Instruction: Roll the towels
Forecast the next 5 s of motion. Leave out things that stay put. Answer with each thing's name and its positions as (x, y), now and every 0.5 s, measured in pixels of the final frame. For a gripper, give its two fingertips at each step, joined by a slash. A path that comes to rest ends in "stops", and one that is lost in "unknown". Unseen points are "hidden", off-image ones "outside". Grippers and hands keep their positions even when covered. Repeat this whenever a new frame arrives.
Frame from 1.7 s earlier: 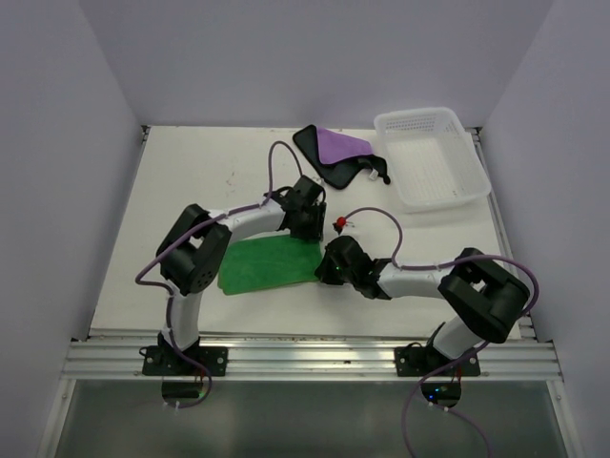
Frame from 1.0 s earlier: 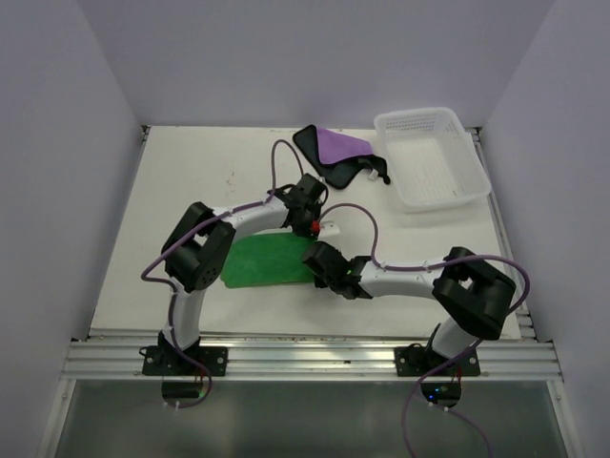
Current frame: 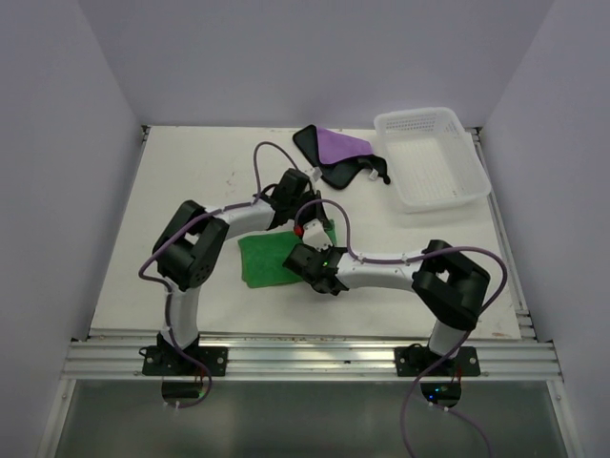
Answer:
green towel: (287, 255) (285, 255) (284, 256) (283, 256) (281, 257) (278, 258) (275, 260) (275, 261) (278, 263) stops
robot's left gripper: (329, 226)/(330, 226) (327, 229)/(327, 229) (325, 228)/(325, 228) (321, 228)/(322, 228) (320, 229)/(320, 229) (318, 230)/(318, 230) (314, 231)/(315, 231) (308, 229)/(313, 228) (296, 207)/(306, 205) (292, 217)/(302, 214) (285, 202)/(296, 199)
robot's right gripper: (338, 265)/(338, 265) (332, 267)/(333, 266) (323, 276)/(338, 268) (340, 241)/(349, 243) (328, 249)/(335, 253) (324, 253)/(331, 256) (316, 260)/(321, 260) (320, 260)/(321, 260) (329, 264)/(330, 264) (326, 262)/(327, 262) (327, 259)/(328, 258)

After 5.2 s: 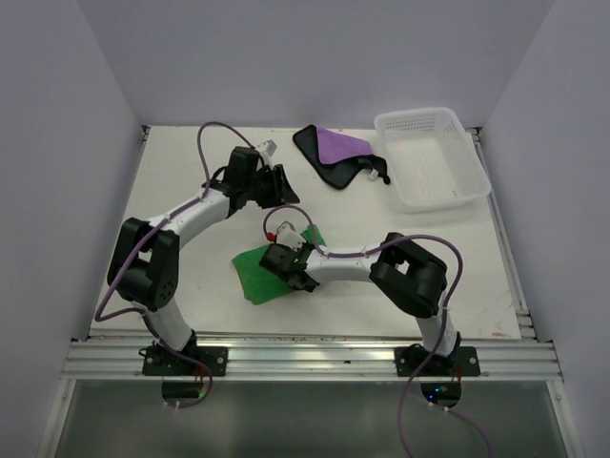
robot's left gripper: (289, 202)/(298, 200) (296, 210)/(303, 210) (306, 216)/(311, 215) (312, 225)/(316, 225) (311, 232)/(315, 231) stops
robot's right gripper: (326, 257)/(326, 256) (325, 255)/(325, 254) (324, 254)/(325, 253) (324, 254)/(325, 253) (324, 255)/(325, 252) (324, 262)/(330, 253) (316, 274)/(329, 265) (325, 241)/(339, 239) (324, 256)/(336, 255) (329, 260)/(329, 260) (333, 262)/(333, 262)

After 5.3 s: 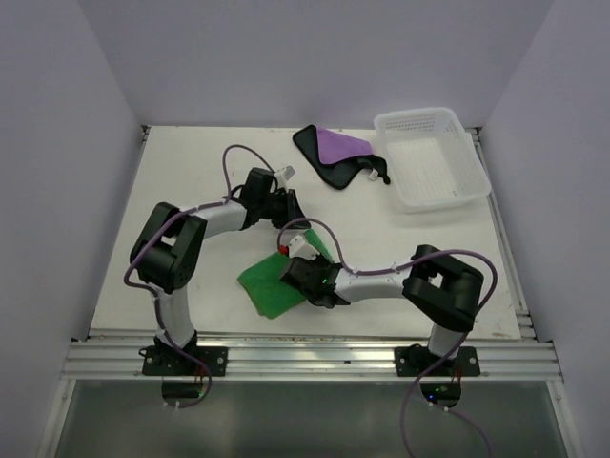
robot's left gripper: (307, 226)/(310, 226) (305, 219)/(307, 219) (315, 237)/(318, 237) (317, 245)/(319, 245) (314, 250)/(315, 251) (315, 250)/(315, 250) (315, 250)/(315, 250) (314, 250)/(314, 250) (314, 250)/(314, 250) (313, 250)/(313, 250) (312, 231)/(313, 231)
robot's right gripper: (330, 265)/(331, 264) (326, 268)/(327, 267) (326, 268)/(326, 268) (325, 268)/(325, 268) (325, 269)/(326, 267) (325, 278)/(331, 270) (321, 266)/(333, 259) (324, 240)/(336, 241) (318, 259)/(329, 260) (321, 264)/(324, 264) (326, 265)/(329, 264)

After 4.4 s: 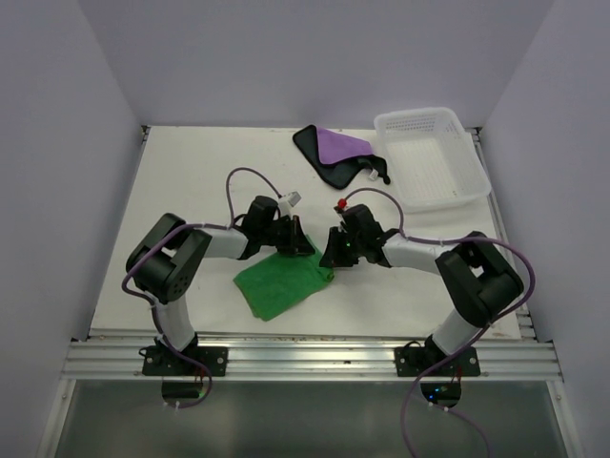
green towel: (284, 280) (288, 281) (293, 283) (290, 285) (287, 287) (286, 288) (285, 289) stops
robot's left gripper: (313, 250)/(313, 250) (312, 235)/(312, 235) (311, 226)/(312, 226) (311, 226)/(311, 226) (311, 242)/(311, 242) (311, 256)/(311, 256) stops
robot's right gripper: (321, 264)/(324, 264) (325, 265)/(328, 264) (328, 262)/(331, 260) (318, 271)/(321, 269) (313, 274)/(315, 271) (313, 274)/(315, 272) (312, 277)/(314, 274) (303, 289)/(312, 278) (317, 268)/(330, 262) (312, 275)/(324, 274) (315, 278)/(317, 278)

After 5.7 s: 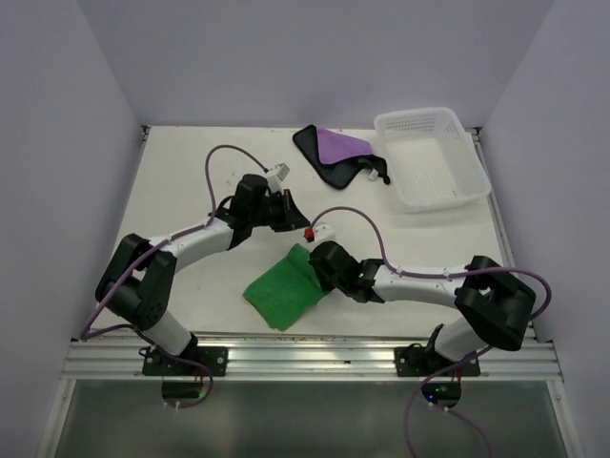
green towel: (287, 288) (288, 284) (287, 286) (292, 290) (298, 295) (303, 300) (303, 300) (302, 301) (297, 301) (291, 301) (296, 295)
robot's left gripper: (309, 223)/(309, 223) (306, 232)/(306, 232) (310, 246)/(310, 246) (312, 258)/(312, 258) (313, 262)/(313, 262) (313, 260)/(313, 260) (313, 261)/(313, 261) (311, 261)/(311, 261) (311, 261)/(311, 261) (309, 261)/(309, 261) (309, 245)/(309, 245)
robot's right gripper: (320, 274)/(321, 273) (318, 273)/(319, 272) (315, 273)/(316, 271) (317, 274)/(318, 272) (327, 279)/(335, 270) (317, 279)/(332, 268) (327, 256)/(342, 251) (323, 266)/(335, 264) (327, 275)/(335, 273) (322, 284)/(327, 282) (329, 283)/(332, 281)

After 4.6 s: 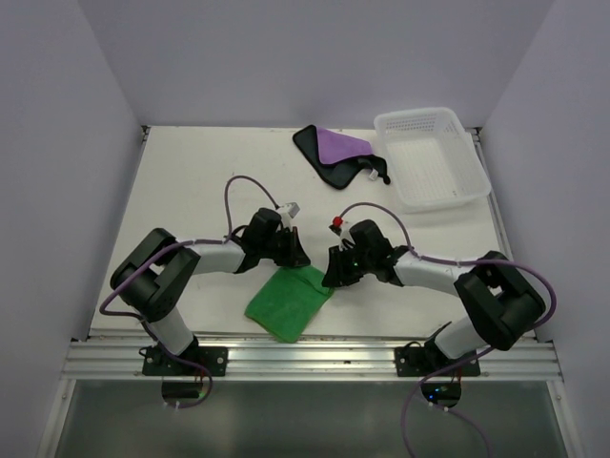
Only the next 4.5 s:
green towel: (291, 302) (298, 293) (301, 286) (293, 289) (288, 292) stops
robot's left gripper: (309, 261)/(309, 261) (310, 239)/(310, 239) (314, 229)/(314, 229) (314, 243)/(314, 243) (307, 263)/(307, 263) (302, 265)/(302, 265) (301, 266)/(301, 266) (297, 270)/(297, 270) (295, 271)/(295, 271) (293, 258)/(293, 258)
robot's right gripper: (323, 284)/(327, 283) (331, 280)/(335, 279) (335, 274)/(339, 272) (320, 279)/(324, 277) (316, 280)/(319, 278) (307, 284)/(318, 275) (308, 273)/(324, 264) (306, 277)/(323, 271) (304, 286)/(314, 282) (313, 286)/(315, 285)

